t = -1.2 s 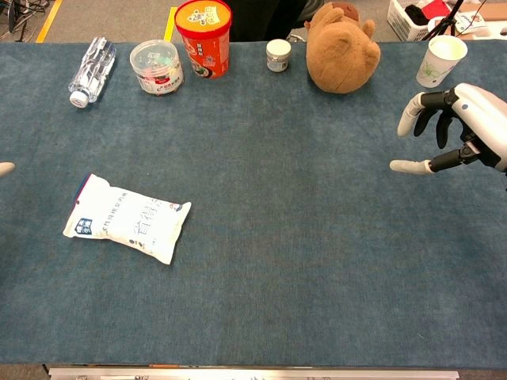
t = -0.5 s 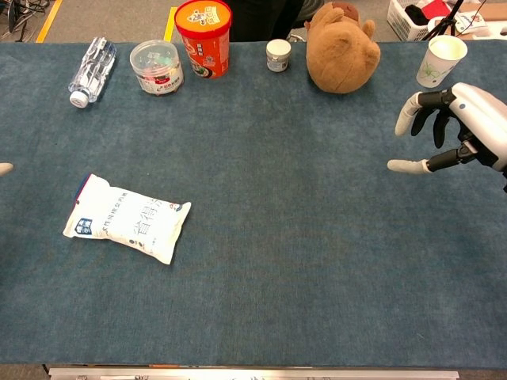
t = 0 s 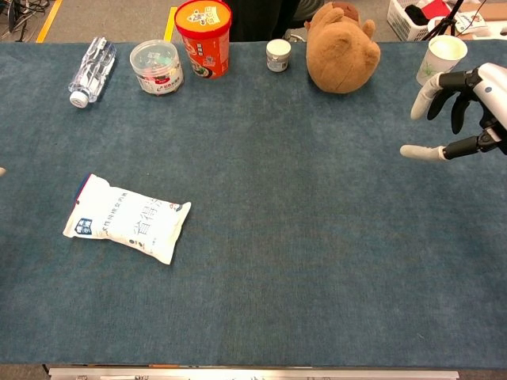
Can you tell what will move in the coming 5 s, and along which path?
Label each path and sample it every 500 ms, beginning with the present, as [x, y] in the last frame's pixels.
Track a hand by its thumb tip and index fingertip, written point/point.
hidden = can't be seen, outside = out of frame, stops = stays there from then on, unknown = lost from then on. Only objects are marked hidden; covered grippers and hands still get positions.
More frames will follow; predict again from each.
left robot hand: [4, 171]/[0, 113] [30, 200]/[40, 150] [56, 239]/[107, 161] [69, 241]/[131, 177] [83, 247]/[146, 188] [91, 247]/[152, 190] [96, 246]/[146, 199] [102, 246]/[145, 202] [99, 249]/[144, 204] [107, 253]/[146, 202] [118, 256]/[150, 200]
right robot hand: [402, 150]/[414, 117] [408, 141]/[418, 105] [423, 132]/[435, 96] [434, 136]/[447, 99] [439, 138]/[452, 103] [441, 140]/[454, 105] [443, 141]/[457, 107] stops

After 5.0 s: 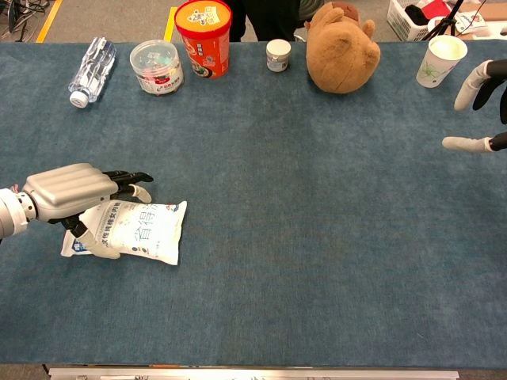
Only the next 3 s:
left robot hand: [118, 256]/[150, 200] [107, 251]/[150, 197] [102, 245]/[144, 199] [105, 245]/[146, 196] [110, 239]/[156, 168] [107, 208]/[136, 128] [48, 154]/[52, 70]
right robot hand: [444, 142]/[458, 108] [444, 142]/[458, 108] [445, 143]/[458, 108] [445, 143]/[458, 109] [444, 143]/[457, 109] [440, 140]/[453, 105] [426, 140]/[439, 104]

